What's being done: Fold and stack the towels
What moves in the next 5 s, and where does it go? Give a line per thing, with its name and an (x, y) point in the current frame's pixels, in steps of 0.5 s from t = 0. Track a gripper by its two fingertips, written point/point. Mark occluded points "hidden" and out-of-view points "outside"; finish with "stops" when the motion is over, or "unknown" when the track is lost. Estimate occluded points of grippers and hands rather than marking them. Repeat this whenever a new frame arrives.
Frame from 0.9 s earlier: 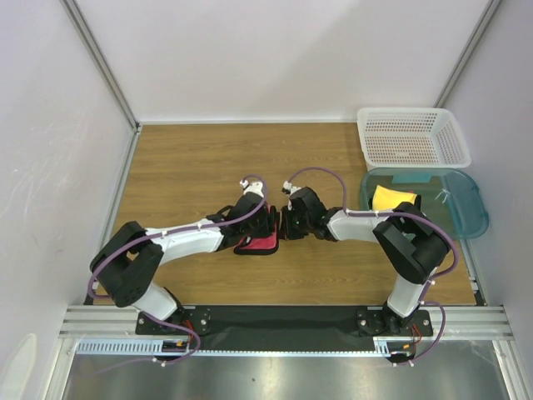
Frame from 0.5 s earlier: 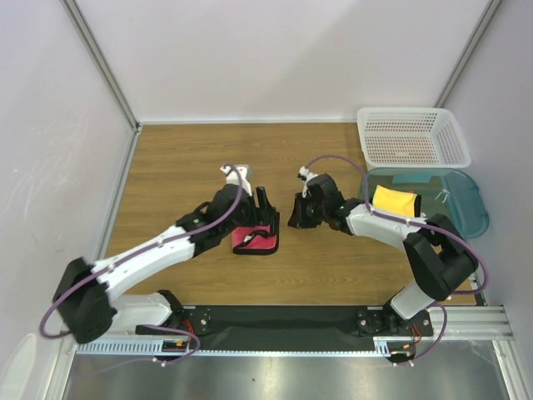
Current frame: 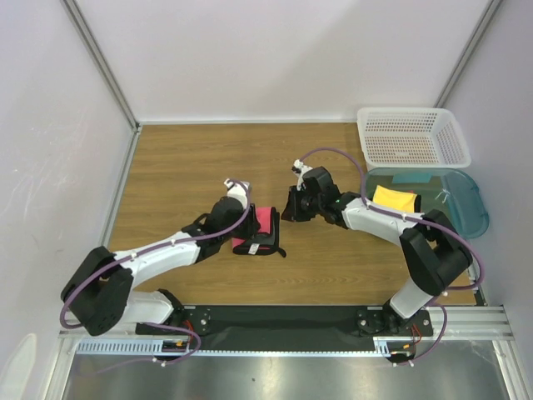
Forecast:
red towel with black trim: (256, 232) (256, 232) (256, 232) (256, 232) (256, 232) (256, 233) (257, 233) (250, 234) (281, 221) (324, 203) (367, 185)
robot's left gripper: (251, 224)/(260, 225) (269, 248)/(273, 250) (256, 229)/(269, 234) (254, 234)/(262, 236) (266, 248)/(272, 251) (254, 231)/(273, 239) (216, 235)/(238, 232) (213, 238)/(234, 234) (210, 236)/(231, 231) (206, 234)/(227, 228) (207, 228)/(229, 222)
robot's right gripper: (282, 217)/(283, 217) (281, 228)/(281, 228) (280, 228)/(281, 228) (279, 231)/(279, 231) (281, 230)/(281, 230) (270, 230)/(288, 229) (266, 231)/(282, 230) (267, 229)/(270, 229) (279, 212)/(279, 212) (331, 191)/(331, 191) (378, 167)/(378, 167)

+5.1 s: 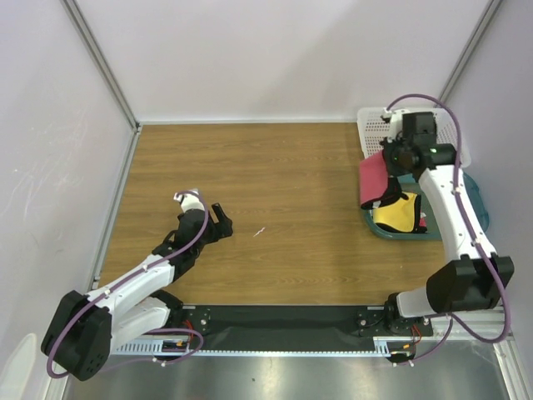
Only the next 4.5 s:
red towel with black trim: (379, 180) (383, 188) (387, 195) (391, 202) (395, 206) (398, 208) stops
robot's left gripper: (208, 227)/(229, 221) (208, 225)/(230, 218) (206, 224)/(228, 218) (204, 224)/(226, 216) (201, 223)/(223, 216) (202, 223)/(224, 216) (204, 224)/(226, 216) (203, 225)/(225, 217) (204, 205)/(228, 197) (186, 163)/(216, 160)
robot's right gripper: (390, 168)/(390, 168) (400, 175)/(400, 175) (398, 184)/(398, 184) (401, 189)/(401, 189) (405, 195)/(410, 195) (404, 178)/(435, 177) (391, 210)/(396, 212) (398, 210)/(404, 212) (392, 159)/(421, 169) (380, 145)/(409, 147)

